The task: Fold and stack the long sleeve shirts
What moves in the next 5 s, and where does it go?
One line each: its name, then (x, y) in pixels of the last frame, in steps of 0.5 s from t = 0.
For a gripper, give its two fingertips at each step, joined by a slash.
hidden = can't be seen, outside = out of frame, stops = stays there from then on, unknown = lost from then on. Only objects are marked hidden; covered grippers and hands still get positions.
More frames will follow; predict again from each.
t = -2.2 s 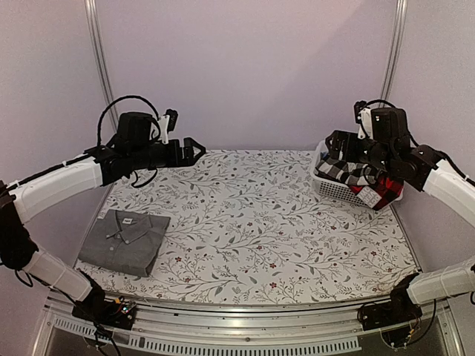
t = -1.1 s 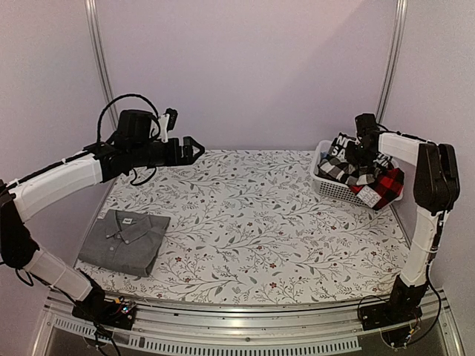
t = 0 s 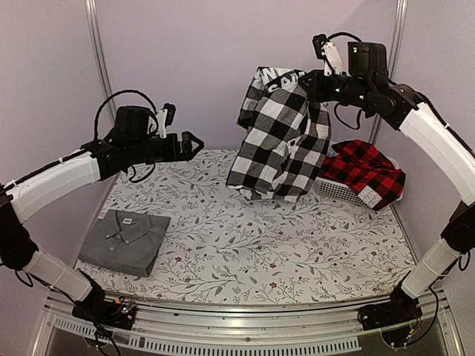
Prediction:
black and white checked shirt: (281, 137) (242, 165) (234, 222) (238, 235) (239, 237) (238, 237) (244, 219) (256, 212) (268, 214) stops
robot's left gripper: (179, 148)/(203, 145) (171, 146)/(196, 142) (166, 149)/(190, 144) (176, 197)/(195, 192) (199, 235)/(215, 233) (215, 225)/(218, 224) (218, 171)/(218, 171) (240, 106)/(246, 105) (210, 152)/(227, 146) (174, 203)/(190, 197) (156, 197)/(171, 188)
robot's right gripper: (299, 81)/(299, 81) (236, 108)/(236, 108) (274, 168)/(286, 173) (225, 196)/(249, 187) (255, 237)/(274, 227) (268, 244)/(282, 238) (277, 229)/(277, 229) (295, 207)/(300, 206) (266, 199)/(287, 194) (220, 207)/(239, 196) (207, 225)/(219, 214)

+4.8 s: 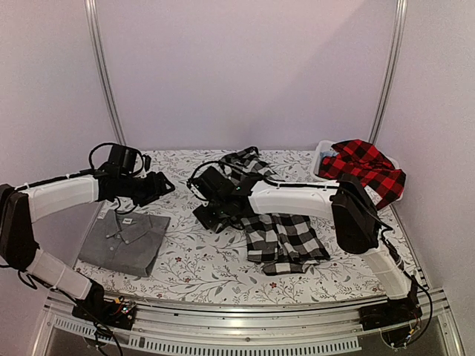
black and white checked shirt: (268, 214) (269, 213) (271, 212) (273, 210) (273, 210) (272, 210) (265, 208) (251, 199) (234, 200) stops
robot's left gripper: (159, 197)/(174, 188) (158, 199)/(172, 190) (173, 205)/(184, 197) (228, 219)/(238, 214) (240, 228)/(250, 224) (247, 225)/(247, 225) (214, 200)/(214, 200) (139, 154)/(139, 154) (131, 147)/(132, 146) (138, 155)/(151, 146) (174, 218)/(185, 213)
robot's right gripper: (200, 217)/(215, 205) (214, 222)/(216, 220) (230, 160)/(231, 160) (297, 143)/(297, 143) (304, 139)/(304, 139) (307, 138)/(307, 138) (313, 136)/(313, 136) (338, 127)/(338, 127) (333, 132)/(336, 132) (303, 140)/(319, 137) (255, 209)/(268, 203)

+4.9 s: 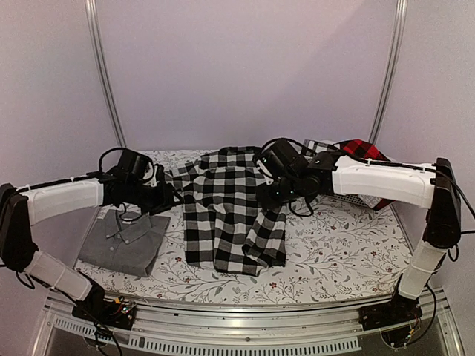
black and white checked shirt: (234, 202) (234, 202) (234, 202) (234, 202) (233, 209) (238, 218) stops
robot's left gripper: (172, 207)/(183, 201) (182, 260)/(192, 257) (190, 261)/(198, 259) (191, 261)/(191, 261) (175, 266)/(175, 266) (168, 280)/(171, 279) (168, 242)/(181, 237) (141, 188)/(150, 180) (124, 174)/(133, 167) (126, 179)/(135, 174) (134, 175)/(135, 175)
robot's right gripper: (258, 199)/(272, 193) (247, 240)/(260, 236) (239, 242)/(253, 237) (247, 244)/(253, 243) (289, 245)/(290, 245) (319, 272)/(325, 271) (303, 237)/(316, 237) (301, 267)/(310, 266) (293, 249)/(307, 248) (289, 205)/(305, 205) (280, 200)/(296, 199)

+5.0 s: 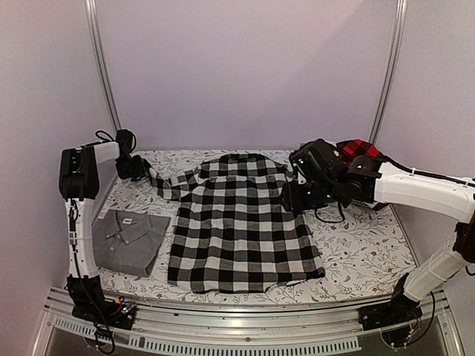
robot's left gripper: (134, 175)/(135, 175) (124, 136)/(124, 136) (180, 125)/(180, 125) (226, 175)/(226, 175) (233, 180)/(234, 180) (233, 181)/(233, 181) (228, 177)/(230, 175) (195, 190)/(203, 186) (166, 268)/(175, 265) (168, 282)/(174, 281) (181, 265)/(181, 265)
robot's right gripper: (280, 200)/(296, 199) (271, 181)/(287, 180) (266, 168)/(281, 168) (243, 176)/(259, 176) (234, 179)/(247, 181) (232, 180)/(238, 181) (232, 172)/(232, 172) (232, 153)/(232, 153) (231, 151)/(232, 151) (233, 148)/(233, 148) (240, 125)/(240, 125)

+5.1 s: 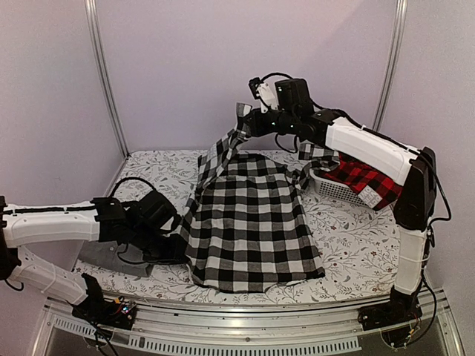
black and white checked shirt: (249, 218) (258, 217) (263, 219) (263, 220) (264, 220) (264, 222) (263, 223) (261, 223) (258, 220) stops
robot's left gripper: (184, 262)/(184, 262) (207, 255)/(207, 255) (221, 264)/(221, 264) (230, 269)/(230, 269) (239, 273)/(240, 273) (239, 259)/(248, 261) (218, 184)/(224, 181) (224, 174)/(229, 171) (223, 171)/(227, 168) (222, 166)/(226, 162) (209, 160)/(214, 155)
robot's right gripper: (246, 119)/(246, 119) (276, 114)/(276, 113) (290, 121)/(290, 121) (298, 121)/(298, 121) (298, 121)/(298, 121) (295, 138)/(295, 138) (282, 153)/(282, 153) (265, 165)/(266, 165) (252, 180)/(252, 180) (235, 215)/(236, 215) (226, 227)/(233, 222)

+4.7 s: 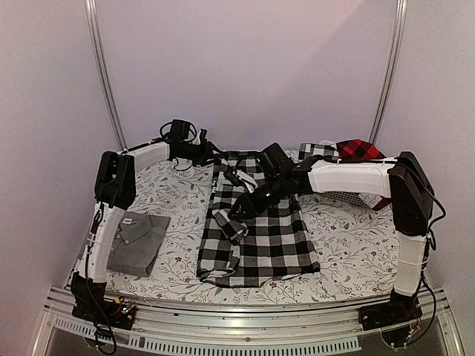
black and white checked shirt: (256, 221) (256, 221) (256, 221) (253, 221) (237, 219) (231, 218) stops
robot's left gripper: (218, 159)/(222, 155) (207, 167)/(212, 162) (226, 183)/(231, 178) (219, 210)/(225, 206) (196, 208)/(201, 204) (201, 192)/(209, 189) (220, 200)/(228, 198) (240, 216)/(248, 215) (237, 194)/(243, 189) (227, 185)/(234, 178) (242, 199)/(249, 194)
robot's right gripper: (229, 218)/(232, 216) (232, 229)/(240, 224) (267, 206)/(276, 204) (278, 203)/(288, 201) (286, 207)/(297, 206) (311, 168)/(327, 171) (295, 155)/(313, 154) (300, 164)/(309, 162) (283, 159)/(283, 159) (272, 157)/(272, 157) (292, 206)/(293, 206)

